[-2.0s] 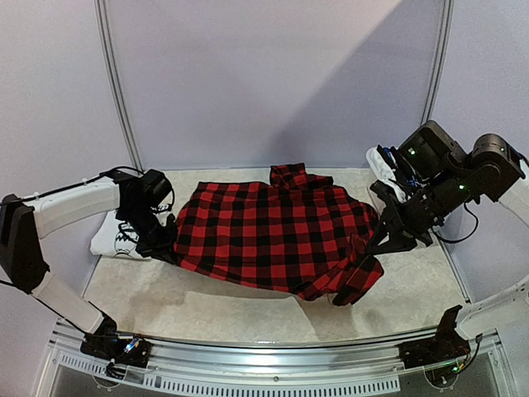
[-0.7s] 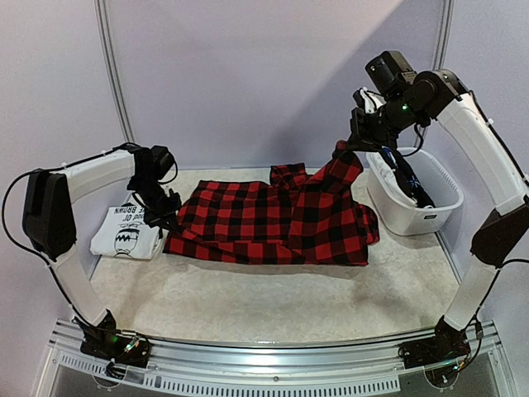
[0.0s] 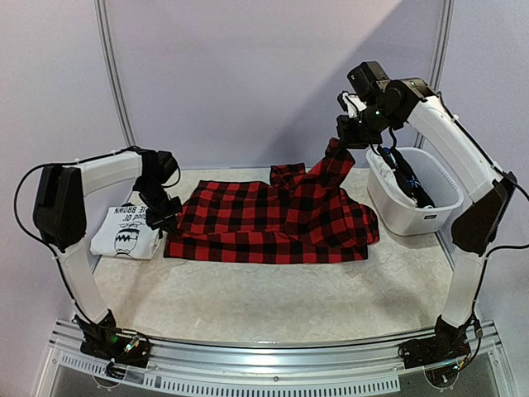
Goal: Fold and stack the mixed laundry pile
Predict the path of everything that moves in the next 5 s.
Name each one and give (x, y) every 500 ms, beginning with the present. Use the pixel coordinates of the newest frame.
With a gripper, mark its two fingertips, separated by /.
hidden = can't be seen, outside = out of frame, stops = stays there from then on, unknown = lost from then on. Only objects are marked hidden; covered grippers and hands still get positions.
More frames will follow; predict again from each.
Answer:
robot's left gripper: (177, 235)/(177, 235) (165, 235)/(191, 222) (160, 231)/(185, 223) (162, 236)/(185, 230) (170, 242)/(192, 238) (204, 259)/(222, 260) (233, 280)/(249, 289) (235, 284)/(245, 291) (236, 265)/(236, 265) (215, 215)/(215, 215) (193, 213)/(206, 241)
robot's right gripper: (342, 145)/(342, 145) (338, 147)/(338, 147) (326, 158)/(326, 158) (307, 200)/(307, 200) (257, 226)/(276, 235) (300, 218)/(319, 227) (329, 229)/(346, 235) (334, 233)/(350, 238) (343, 240)/(359, 244) (359, 236)/(374, 241) (363, 238)/(377, 243)

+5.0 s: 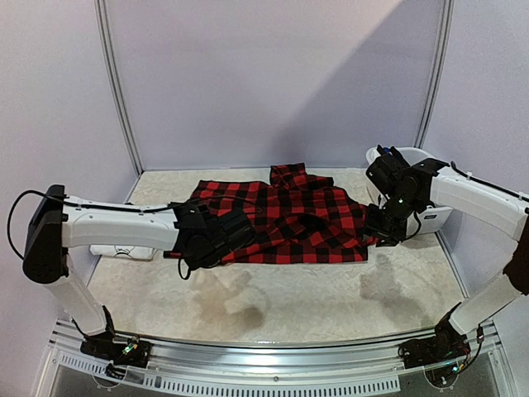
robot's left gripper: (194, 211)/(204, 239) (197, 239)/(216, 251) (198, 256)/(216, 253) (205, 257)/(221, 251) (205, 254)/(220, 248) (204, 248)/(216, 245) (215, 241)/(215, 241) (197, 202)/(201, 202) (153, 212)/(183, 216) (178, 220)/(201, 217) (197, 229)/(214, 225)
robot's right gripper: (363, 238)/(377, 244) (326, 204)/(343, 212) (298, 200)/(316, 202) (285, 212)/(300, 209) (287, 224)/(295, 220) (297, 222)/(298, 222) (300, 220)/(300, 220) (300, 240)/(301, 240) (278, 284)/(282, 282) (292, 291)/(299, 287) (293, 293)/(310, 284)

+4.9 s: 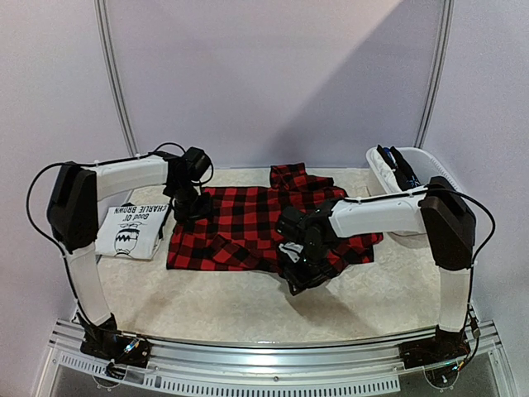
red and black plaid shirt: (278, 228) (278, 228) (278, 228) (278, 228) (276, 231) (275, 234) (274, 235) stops
robot's left gripper: (195, 225)/(213, 222) (206, 238)/(223, 236) (211, 240)/(224, 238) (221, 240)/(221, 240) (204, 235)/(204, 235) (181, 248)/(187, 252) (149, 232)/(167, 242) (155, 240)/(172, 241) (150, 242)/(166, 242) (145, 248)/(160, 247) (142, 255)/(157, 254)
robot's right gripper: (293, 293)/(307, 285) (292, 287)/(313, 276) (292, 283)/(313, 273) (293, 281)/(314, 271) (284, 263)/(305, 255) (251, 258)/(264, 258) (235, 287)/(247, 285) (218, 287)/(234, 282) (215, 284)/(229, 282) (202, 282)/(214, 281) (200, 321)/(212, 316)

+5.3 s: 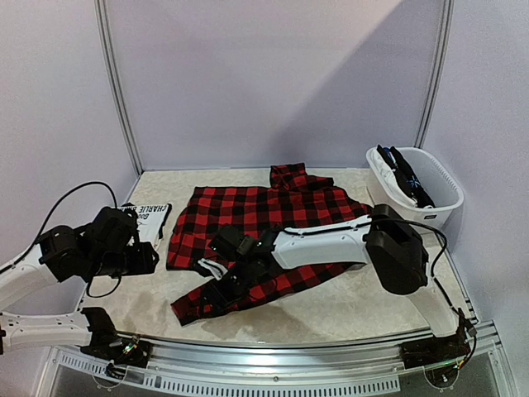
red and black plaid shirt: (272, 239) (272, 239) (272, 239) (272, 239) (273, 234) (274, 226) (275, 222) (275, 220) (275, 221) (275, 224) (274, 226)
robot's left gripper: (139, 260)/(158, 258) (155, 285)/(176, 283) (166, 308)/(185, 306) (182, 310)/(193, 308) (212, 248)/(212, 248) (239, 179)/(239, 179) (255, 129)/(255, 129) (262, 125)/(262, 125) (261, 122)/(261, 122) (253, 174)/(253, 174) (219, 218)/(219, 218)
robot's right gripper: (202, 312)/(216, 306) (266, 222)/(285, 225) (288, 226)/(309, 231) (301, 222)/(322, 226) (331, 213)/(353, 218) (358, 256)/(374, 258) (324, 261)/(338, 269) (304, 233)/(317, 239) (314, 196)/(328, 199) (336, 211)/(350, 214) (344, 202)/(360, 205)

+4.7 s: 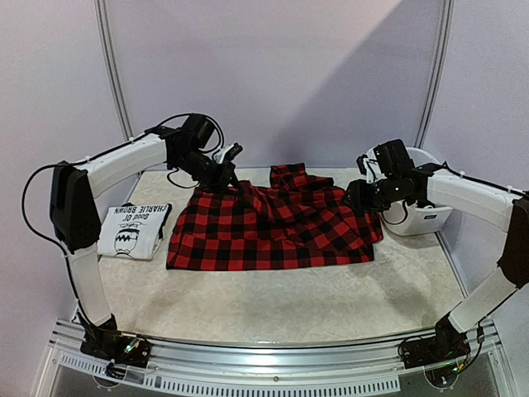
red and black plaid shirt: (274, 226) (274, 226) (274, 227) (274, 227) (274, 227) (274, 227) (275, 235) (276, 246) (278, 254) (281, 258) (283, 261)
robot's left gripper: (242, 193)/(242, 193) (205, 224)/(205, 224) (195, 238)/(195, 238) (175, 237)/(194, 235) (191, 234)/(205, 233) (202, 243)/(214, 243) (203, 256)/(214, 255) (201, 274)/(211, 274) (190, 291)/(201, 292) (182, 255)/(201, 256) (163, 212)/(191, 211)
robot's right gripper: (341, 201)/(356, 204) (349, 206)/(364, 210) (355, 207)/(370, 214) (345, 215)/(361, 222) (317, 222)/(332, 226) (315, 240)/(329, 243) (316, 242)/(330, 246) (320, 258)/(334, 262) (324, 280)/(340, 283) (341, 263)/(361, 264) (348, 210)/(366, 213)

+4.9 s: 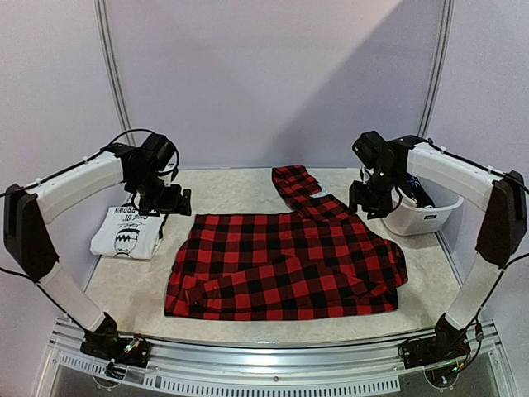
robot's left gripper: (161, 215)/(191, 214) (182, 209)/(202, 208) (194, 213)/(211, 212) (196, 216)/(210, 216) (196, 219)/(209, 219) (191, 216)/(204, 216) (202, 215)/(203, 215) (202, 216)/(202, 216) (197, 212)/(197, 212) (191, 210)/(191, 210) (185, 215)/(185, 215)
robot's right gripper: (349, 214)/(368, 217) (338, 202)/(354, 204) (337, 206)/(352, 208) (333, 203)/(348, 205) (330, 198)/(339, 200) (328, 196)/(336, 198) (330, 196)/(330, 196) (333, 194)/(333, 194) (338, 183)/(339, 183) (342, 184)/(342, 184) (353, 190)/(354, 190)

